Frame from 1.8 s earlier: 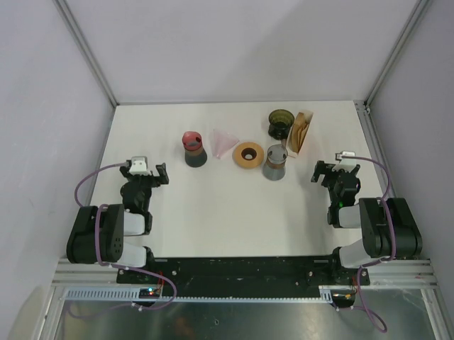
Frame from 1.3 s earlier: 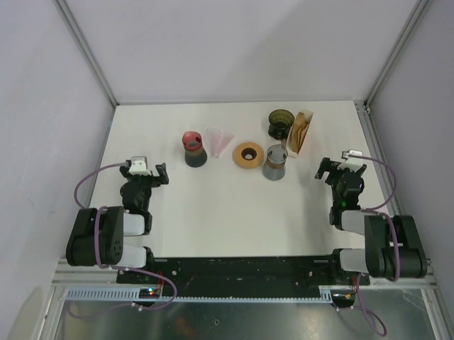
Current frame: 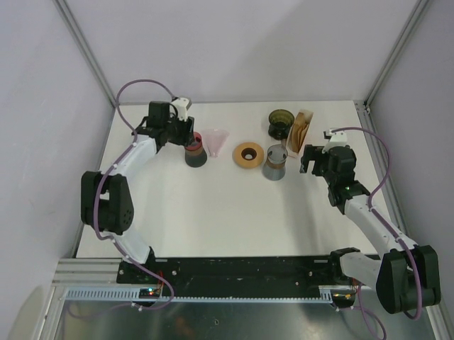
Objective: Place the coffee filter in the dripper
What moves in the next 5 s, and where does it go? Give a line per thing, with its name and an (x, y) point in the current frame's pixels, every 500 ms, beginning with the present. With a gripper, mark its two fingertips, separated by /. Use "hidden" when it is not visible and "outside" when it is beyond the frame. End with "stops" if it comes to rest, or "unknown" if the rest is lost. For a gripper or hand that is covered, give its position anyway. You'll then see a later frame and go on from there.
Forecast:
red-rimmed glass carafe: (194, 149) (194, 150) (196, 164) (217, 183) (225, 190) stops
wooden ring holder: (248, 154) (248, 154) (248, 154) (248, 154) (248, 154) (248, 154) (248, 154) (248, 154) (248, 154) (249, 150) (244, 145)
robot's left gripper: (183, 136)/(194, 139) (185, 139)/(188, 140) (190, 152)/(190, 152) (222, 173)/(222, 173) (224, 177)/(224, 177) (221, 173)/(225, 180) (204, 144)/(218, 158) (179, 146)/(195, 156) stops
robot's right gripper: (302, 158)/(326, 158) (302, 160)/(326, 160) (300, 156)/(324, 155) (293, 148)/(317, 146) (284, 148)/(308, 144) (264, 144)/(287, 137) (249, 137)/(269, 130) (248, 151)/(266, 144) (253, 155)/(264, 150) (255, 153)/(262, 150) (254, 132)/(262, 128)

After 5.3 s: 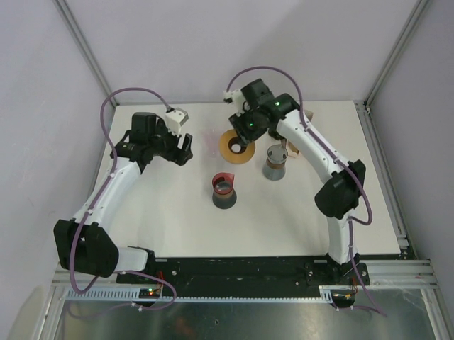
wooden ring holder: (237, 147) (222, 177) stops
pink transparent cone dripper: (213, 141) (215, 141) (215, 141) (215, 141) (215, 141) (215, 141) (217, 143) (218, 148) (209, 155) (204, 154) (200, 152)
robot's left gripper: (175, 145)/(192, 155) (169, 145)/(187, 154) (168, 145)/(186, 154) (168, 145)/(186, 154) (169, 146)/(187, 155) (184, 133)/(199, 143) (205, 118)/(219, 130) (217, 122)/(228, 134) (220, 137)/(227, 147) (209, 133)/(220, 141) (192, 127)/(207, 137)
robot's right gripper: (242, 143)/(249, 137) (226, 171)/(232, 164) (227, 175)/(233, 168) (226, 176)/(233, 166) (223, 177)/(232, 163) (231, 162)/(243, 146) (256, 165)/(270, 154) (262, 167)/(276, 157) stops

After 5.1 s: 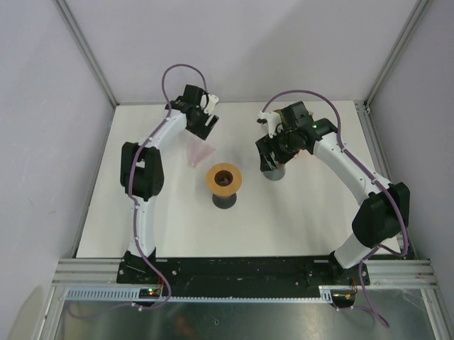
pink transparent cone dripper: (199, 152) (197, 153) (193, 157) (187, 162) (185, 166) (185, 170) (187, 172) (191, 175) (193, 175) (191, 174) (188, 172)
robot's left gripper: (190, 127)/(205, 137) (185, 130)/(201, 140) (181, 136)/(192, 142) (179, 145)/(183, 148) (178, 151)/(181, 153) (179, 159)/(179, 159) (183, 156)/(183, 156) (177, 129)/(188, 134) (170, 141)/(184, 147) (163, 174)/(175, 178) (159, 178)/(170, 181)
robot's right gripper: (261, 169)/(274, 159) (260, 171)/(273, 161) (260, 172)/(273, 162) (260, 172)/(273, 162) (259, 172)/(273, 162) (259, 172)/(273, 162) (259, 172)/(273, 162) (258, 172)/(272, 162) (231, 145)/(244, 135) (184, 144)/(196, 136) (182, 159)/(191, 154)

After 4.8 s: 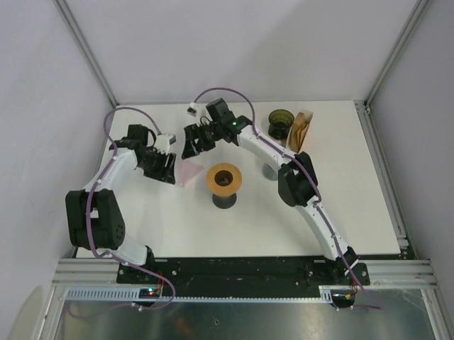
pink transparent cone dripper: (189, 172) (186, 172) (187, 173) (190, 157) (197, 134) (202, 161) (219, 169) stops
robot's left gripper: (163, 179)/(174, 182) (160, 178)/(171, 181) (160, 178)/(171, 180) (157, 176)/(169, 178) (149, 163)/(162, 165) (154, 159)/(170, 163) (159, 157)/(175, 163) stops
robot's right gripper: (183, 158)/(194, 153) (180, 163)/(186, 159) (180, 164)/(181, 163) (182, 162)/(182, 162) (188, 125)/(188, 125) (199, 178)/(199, 178) (212, 179)/(212, 179) (211, 177)/(211, 177) (213, 180)/(213, 180) (211, 179)/(211, 179) (211, 187)/(212, 179)

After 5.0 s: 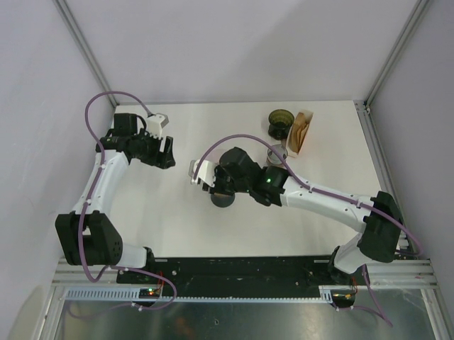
wooden ring holder: (222, 178) (222, 178) (222, 178) (222, 178) (221, 178) (220, 177) (219, 175) (218, 174) (216, 174) stops
robot's left gripper: (159, 158)/(175, 163) (158, 158)/(174, 164) (174, 141)/(188, 149) (199, 145)/(210, 154) (201, 159)/(209, 166) (206, 165)/(208, 166) (205, 162)/(207, 163) (206, 159)/(208, 160) stops
robot's right gripper: (211, 186)/(212, 179) (208, 193)/(212, 168) (221, 153)/(239, 134) (232, 156)/(242, 150) (232, 161)/(236, 159) (229, 160)/(230, 160) (227, 156)/(227, 156) stops

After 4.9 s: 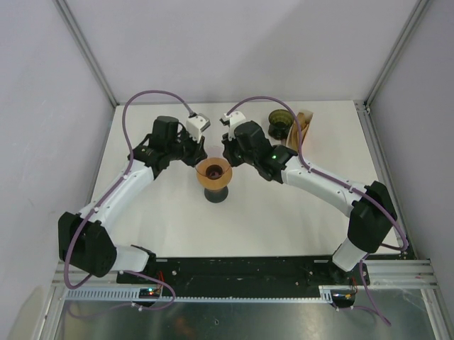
robot's left gripper: (206, 157)/(207, 158) (203, 161)/(207, 164) (202, 158)/(208, 163) (200, 159)/(207, 165) (197, 154)/(205, 161) (194, 150)/(204, 158) (178, 136)/(193, 145) (169, 135)/(185, 142) stops
robot's right gripper: (224, 155)/(225, 155) (222, 156)/(222, 156) (221, 159)/(224, 157) (221, 164)/(227, 159) (217, 166)/(225, 160) (216, 161)/(227, 152) (275, 122)/(286, 120) (303, 129)/(312, 129) (300, 134)/(307, 134) (301, 132)/(305, 132) (304, 132)/(305, 132)

